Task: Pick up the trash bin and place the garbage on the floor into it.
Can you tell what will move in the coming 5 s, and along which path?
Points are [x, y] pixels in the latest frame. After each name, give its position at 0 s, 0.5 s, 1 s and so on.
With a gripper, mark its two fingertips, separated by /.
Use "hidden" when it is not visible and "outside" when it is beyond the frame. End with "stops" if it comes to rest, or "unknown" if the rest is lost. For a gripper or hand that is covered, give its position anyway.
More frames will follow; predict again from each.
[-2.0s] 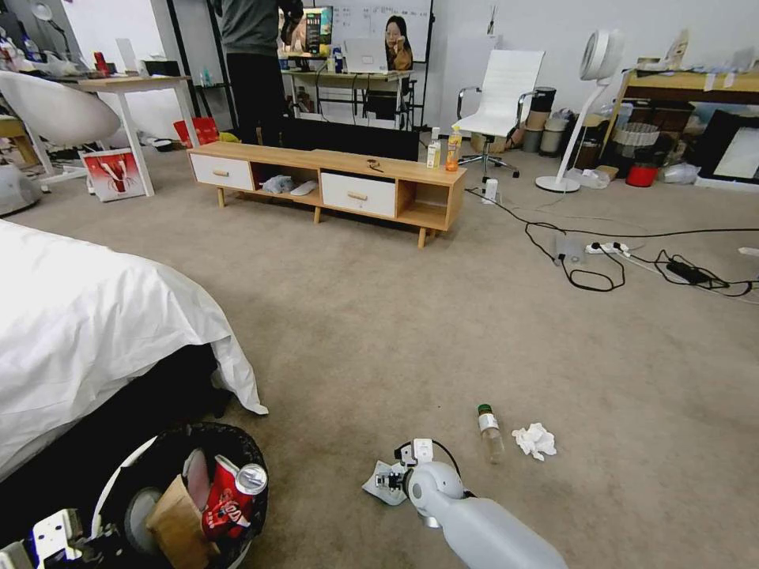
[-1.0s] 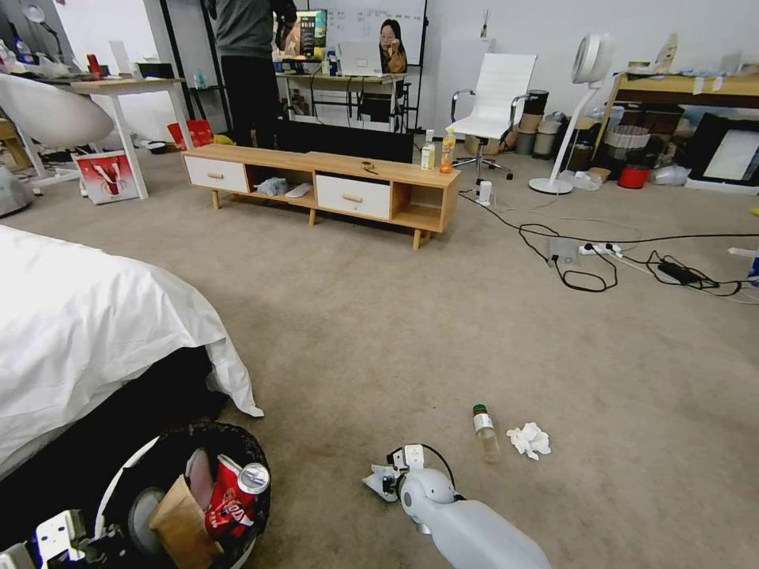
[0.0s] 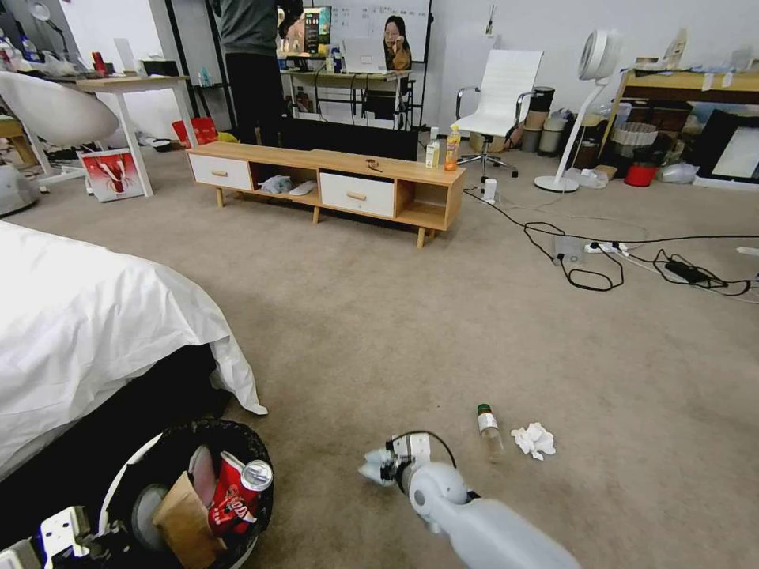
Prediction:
white trash bin with black liner: [186, 500] [191, 492] [195, 483] [199, 474] [204, 473] [208, 472] [210, 472] stops
light blue face mask: [378, 467] [328, 423] [278, 379] [228, 335] [194, 394] [160, 452] [204, 475] [232, 492] [231, 497] [240, 490] [233, 487]
robot's left gripper: [121, 517]/[123, 516] [126, 507]/[127, 506] [126, 490]/[127, 489] [134, 478]/[135, 478] [145, 474]/[146, 474] [148, 473]/[149, 473] [149, 474]/[150, 473] stops
robot's right gripper: [386, 462]/[386, 462] [400, 393]/[400, 393] [344, 335]/[343, 335] [248, 328]/[248, 329] [186, 405]/[186, 405] [166, 449]/[166, 449] [225, 467]/[224, 467] [246, 490]/[245, 490] [243, 492]/[243, 492] [257, 485]/[257, 485] [254, 472]/[240, 480]

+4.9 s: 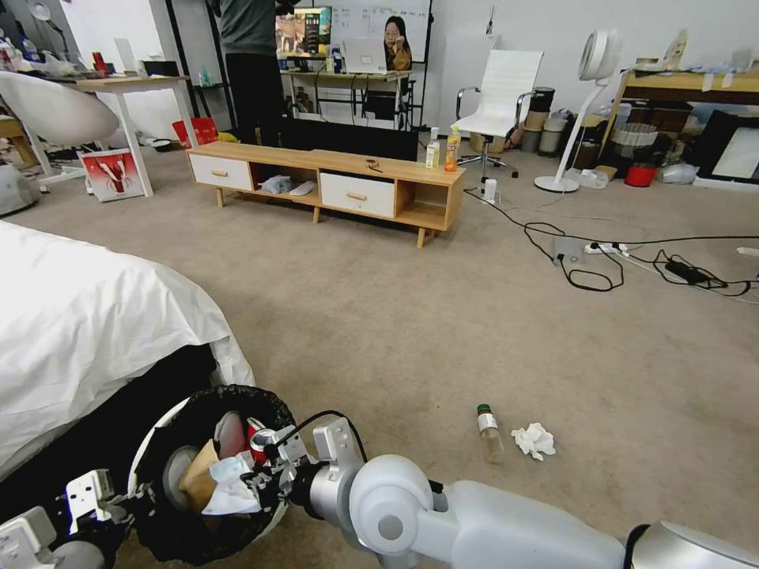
light blue face mask: [234, 485] [229, 494] [225, 504] [222, 505] [221, 510] [215, 513] [219, 516] [225, 513] stops
clear plastic bottle with green cap: [491, 433] [491, 433] [491, 433] [491, 433] hidden [491, 433] [491, 433] [491, 433] [491, 433] [464, 427] [436, 422]
crumpled white tissue: [534, 441] [534, 441] [534, 441] [534, 441] [534, 441] [534, 441] [534, 441] [534, 441] [534, 441] [505, 431] [477, 422]
robot's left gripper: [152, 478]/[154, 478] [153, 479]/[154, 478] [155, 481]/[156, 480] [150, 484]/[152, 483] [148, 489]/[149, 488] [140, 491]/[141, 490] [141, 493]/[142, 492] [147, 490]/[149, 489] [155, 484]/[156, 483] stops
robot's right gripper: [253, 476]/[245, 481] [263, 461]/[223, 483] [278, 452]/[222, 483] [301, 411]/[244, 440] [329, 367]/[272, 389] [449, 260]/[397, 258] [625, 229]/[556, 225] [682, 307]/[595, 303] [664, 363]/[579, 355] stops

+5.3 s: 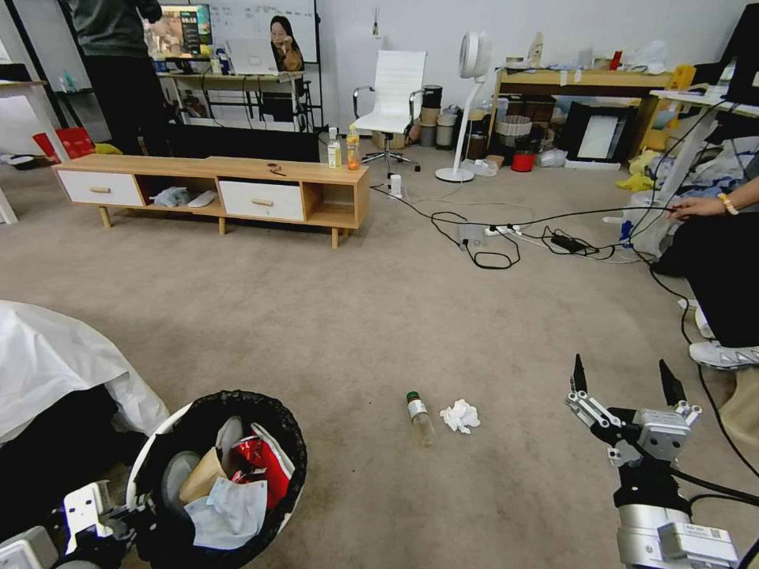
white trash bin with black liner: [217, 479] [206, 482] [204, 484] [206, 485] [206, 485] [205, 486] [198, 489] [192, 492] stops
light blue face mask: [228, 513] [217, 516] [216, 517] [218, 517] [217, 518] [216, 519] [209, 522] [204, 526] [204, 529] stops
clear plastic bottle with green cap: [420, 418] [421, 418] [422, 436] [429, 477] [432, 492] stops
crumpled white tissue: [460, 416] [461, 416] [465, 435] [475, 477] [479, 491] [479, 490] [479, 490] [479, 490] [479, 490] hidden hidden
robot's left gripper: [150, 487]/[151, 486] [139, 492]/[140, 491] [137, 494]/[138, 493] [139, 495]/[140, 494] [140, 495]/[141, 494] [139, 496]/[140, 495] [130, 501]/[131, 501] [124, 506]/[125, 506] [125, 511]/[126, 511] stops
robot's right gripper: [662, 369]/[578, 362] [647, 369]/[567, 364] [641, 371]/[563, 366] [640, 370]/[562, 365] [635, 367]/[558, 363] [596, 385]/[532, 380] [510, 433]/[459, 427] [485, 462]/[437, 462] [472, 473]/[428, 474] [457, 478]/[415, 481] [449, 479]/[409, 482]

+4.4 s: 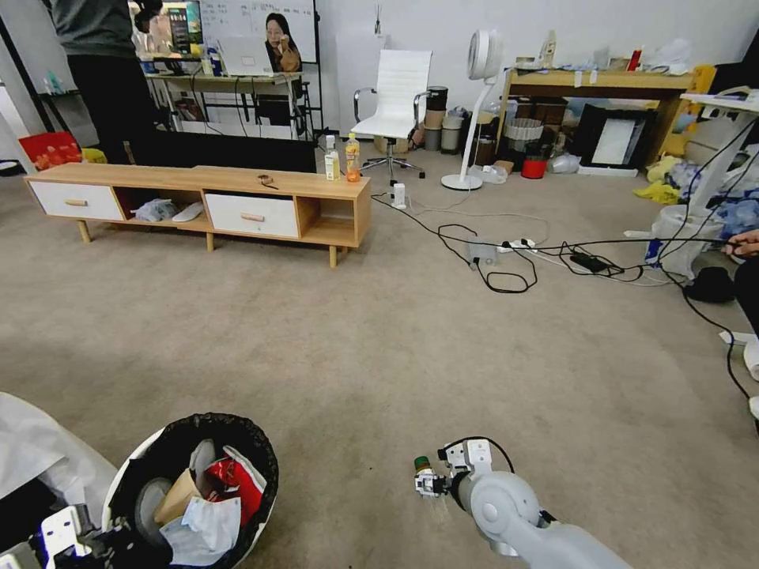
white trash bin with black liner: [191, 497] [191, 498] [192, 499] [194, 499] [196, 498] [198, 498] [198, 491] [202, 481] stops
light blue face mask: [203, 531] [203, 532] [204, 533] [206, 532] [208, 531] [210, 530] [210, 522] [214, 511] [216, 508] stops
clear plastic bottle with green cap: [432, 491] [432, 491] [432, 491] [432, 490] [432, 488] [432, 486] [427, 432] [385, 344] [315, 316] [248, 355] [181, 395]
robot's left gripper: [124, 512]/[125, 512] [124, 513]/[125, 512] [126, 515]/[127, 514] [130, 515]/[131, 514] [130, 514]/[131, 513] [132, 513]/[134, 513] [133, 503]/[134, 502] [135, 490]/[137, 489] [141, 483]/[143, 483] [141, 481]/[143, 480] [136, 479]/[137, 478]
robot's right gripper: [460, 477]/[417, 480] [451, 479]/[411, 482] [442, 483]/[405, 486] [449, 489]/[413, 492] [441, 497]/[418, 500] [434, 499]/[423, 501] [443, 448]/[433, 449] [407, 361]/[396, 363] [302, 296]/[287, 301] [189, 347]/[170, 356] [199, 404]/[182, 415]

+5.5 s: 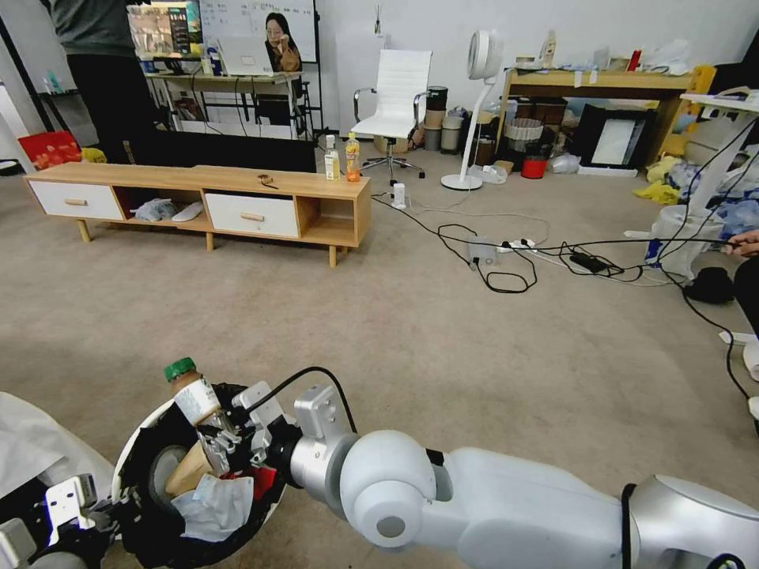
light blue face mask: [215, 506] [216, 507] [218, 509] [219, 510] [217, 512] [213, 514] [213, 516] [214, 517] stops
clear plastic bottle with green cap: [203, 414] [218, 431] [223, 431] [240, 464] [240, 465] [237, 467] [237, 469] [237, 471] stops
robot's left gripper: [137, 480]/[138, 479] [139, 481]/[140, 480] [141, 481]/[142, 481] [141, 482]/[142, 481] [140, 483]/[141, 483] [135, 486]/[136, 485] [133, 487]/[135, 486] [134, 488]/[135, 487] [137, 492]/[138, 491] [138, 495]/[139, 495] [138, 498]/[140, 497]
robot's right gripper: [220, 422]/[204, 432] [235, 441]/[221, 451] [244, 438]/[219, 454] [256, 425]/[199, 463] [277, 367]/[218, 399] [402, 279]/[349, 289] [530, 351]/[479, 347] [560, 458]/[507, 450] [539, 510]/[488, 503] [529, 490]/[483, 482] [527, 490]/[482, 483]

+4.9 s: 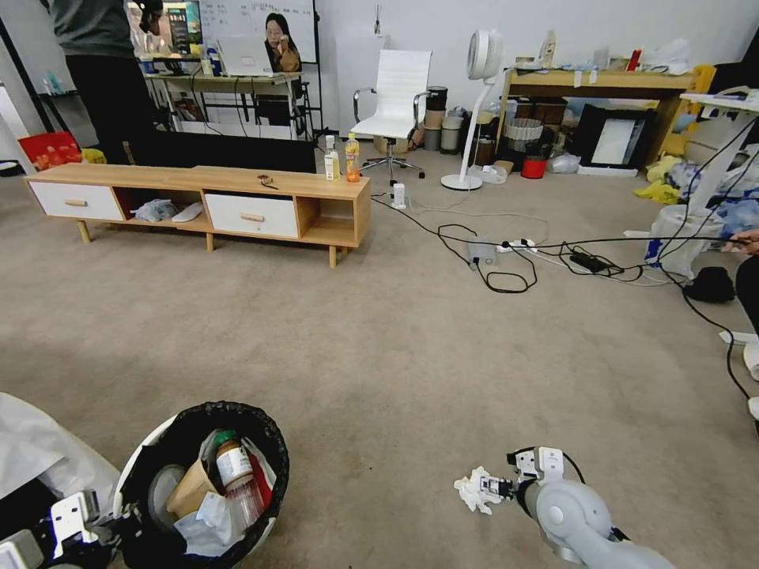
clear plastic bottle with green cap: [237, 477] [237, 477] [236, 477] [236, 478] [236, 480] [237, 480] [237, 480] [239, 477] [240, 475] [244, 470] [249, 464]
crumpled white tissue: [479, 490] [479, 490] [479, 490] [479, 490] [479, 490] [478, 490] [474, 486] [473, 466] [473, 447] [436, 381] [374, 306]
robot's left gripper: [138, 498]/[139, 497] [139, 498]/[140, 497] [136, 499]/[137, 498] [136, 501]/[137, 500] [137, 501]/[138, 501] [138, 502]/[139, 501] [138, 502]/[139, 501] [138, 502]/[139, 501] [139, 500]/[140, 499] [141, 489]/[142, 488] [149, 483]/[150, 482]
robot's right gripper: [527, 489]/[482, 482] [520, 492]/[477, 486] [508, 489]/[466, 484] [502, 490]/[461, 484] [490, 490]/[450, 484] [490, 492]/[451, 486] [482, 490]/[460, 488] [473, 495]/[468, 495] [481, 476]/[481, 476] [431, 365]/[431, 365] [330, 279]/[330, 279]

